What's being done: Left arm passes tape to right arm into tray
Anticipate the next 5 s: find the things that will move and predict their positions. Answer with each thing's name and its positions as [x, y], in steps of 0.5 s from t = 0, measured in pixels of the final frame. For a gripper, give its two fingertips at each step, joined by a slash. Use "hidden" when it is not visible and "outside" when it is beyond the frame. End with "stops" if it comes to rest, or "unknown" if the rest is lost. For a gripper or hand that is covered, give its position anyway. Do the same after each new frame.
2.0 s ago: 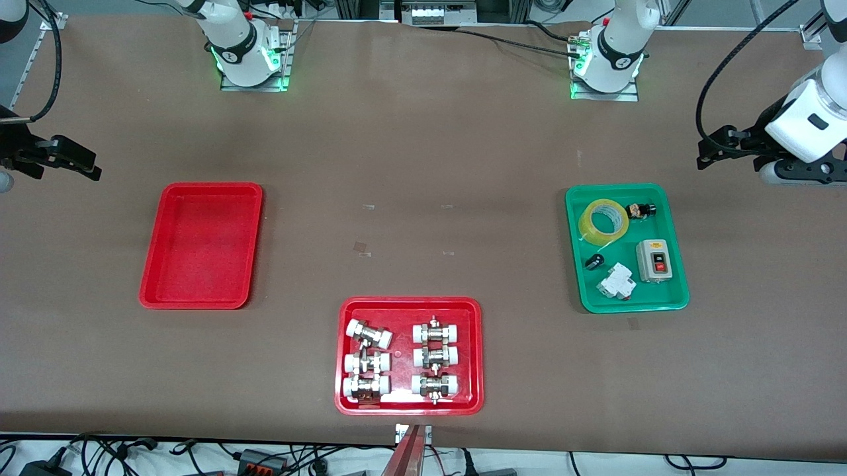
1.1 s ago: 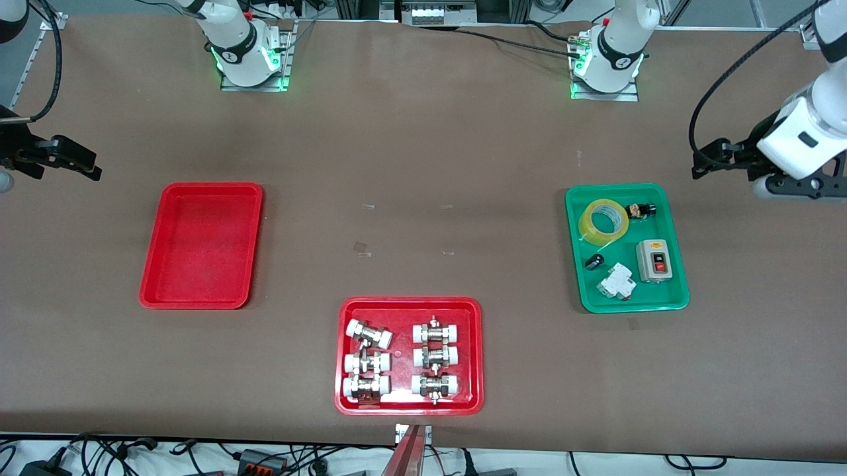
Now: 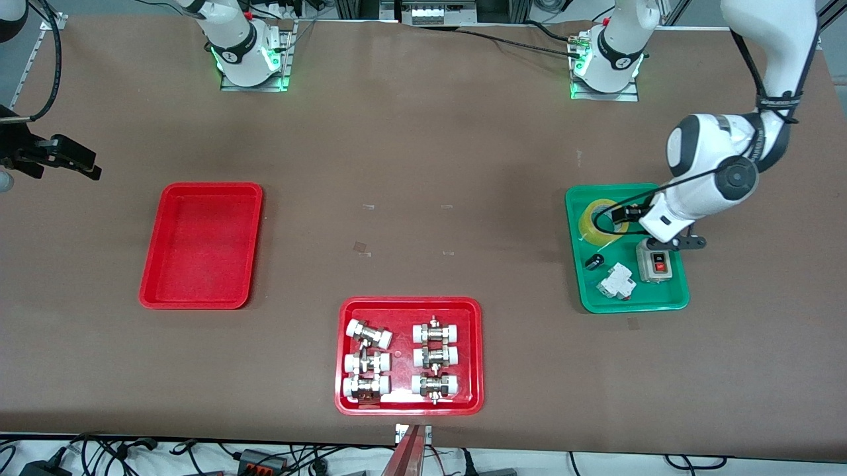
yellow tape roll: [603, 222] [603, 222] [603, 222] [603, 220] [604, 218] [613, 215] [631, 218] [612, 198] [528, 191] [442, 211] [405, 225]
robot's left gripper: [617, 222]/[652, 221] [607, 216]/[641, 212] [608, 218]/[635, 215] [614, 217]/[626, 215] [616, 216]/[624, 215] [627, 212]/[635, 211] [652, 214]/[661, 213] [634, 200]/[643, 200] [548, 190]/[557, 191] [457, 207]/[465, 206] [420, 216]/[428, 214]
robot's right gripper: [43, 173]/[96, 175] [44, 174]/[97, 175] [48, 174]/[101, 176] [48, 174]/[101, 175] [51, 174]/[104, 175] [52, 174]/[105, 175] [54, 175]/[107, 175] [90, 180]/[138, 177] [141, 186]/[179, 176] [248, 191]/[275, 175] [318, 200]/[346, 179]

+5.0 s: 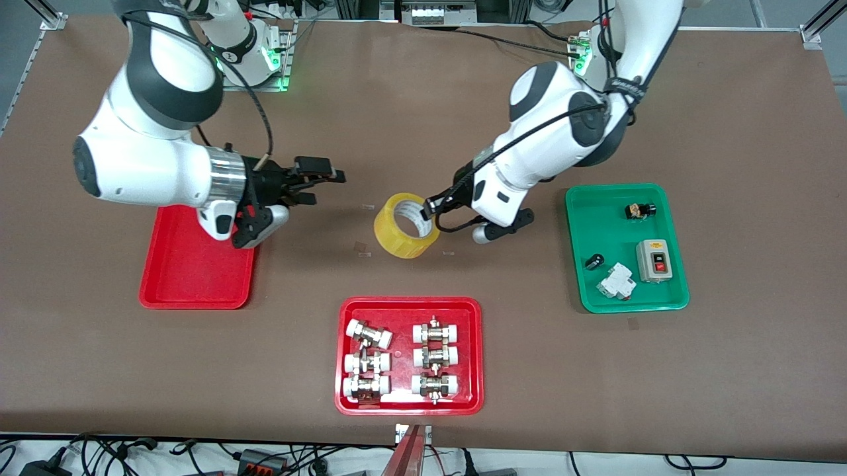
yellow tape roll: [406, 225] [388, 221] [380, 225] [380, 226] [380, 226] [380, 226] [380, 226] [381, 226] [356, 243] [271, 256] [204, 256]
robot's left gripper: [422, 216]/[429, 213] [401, 210]/[408, 206] [392, 213]/[398, 208] [391, 213]/[397, 208] [391, 213]/[397, 208] [391, 213]/[397, 208] [392, 214]/[397, 209] [390, 223]/[410, 209] [466, 215]/[503, 205] [574, 197]/[619, 195] [676, 186]/[725, 189]
robot's right gripper: [316, 199]/[343, 179] [333, 210]/[360, 190] [343, 222]/[368, 200] [346, 230]/[369, 208] [350, 232]/[372, 210] [352, 231]/[373, 211] [359, 229]/[372, 216] [360, 229]/[372, 217] [350, 237]/[364, 225] [250, 266]/[262, 264] [184, 248]/[190, 250]

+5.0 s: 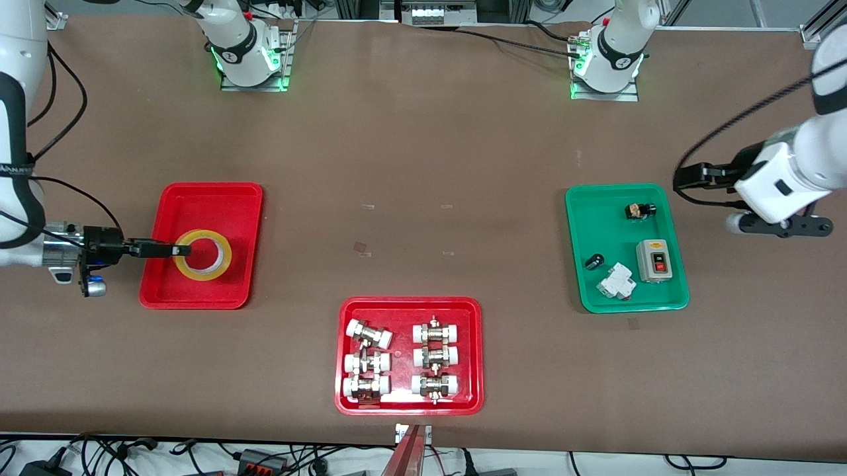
robot's left gripper: [675, 185]/[724, 188] [667, 172]/[717, 175] [683, 180]/[734, 181] [691, 183]/[742, 181] [690, 182]/[742, 180] [685, 181]/[737, 180] stops
robot's right gripper: [185, 248]/[191, 250] [191, 242]/[196, 243] [193, 241]/[199, 242] [189, 239]/[201, 239] [170, 246]/[193, 240] [139, 252]/[169, 245] [109, 236]/[152, 236] [58, 227]/[109, 228] [34, 231]/[88, 234] [27, 224]/[82, 225] [40, 196]/[94, 197]

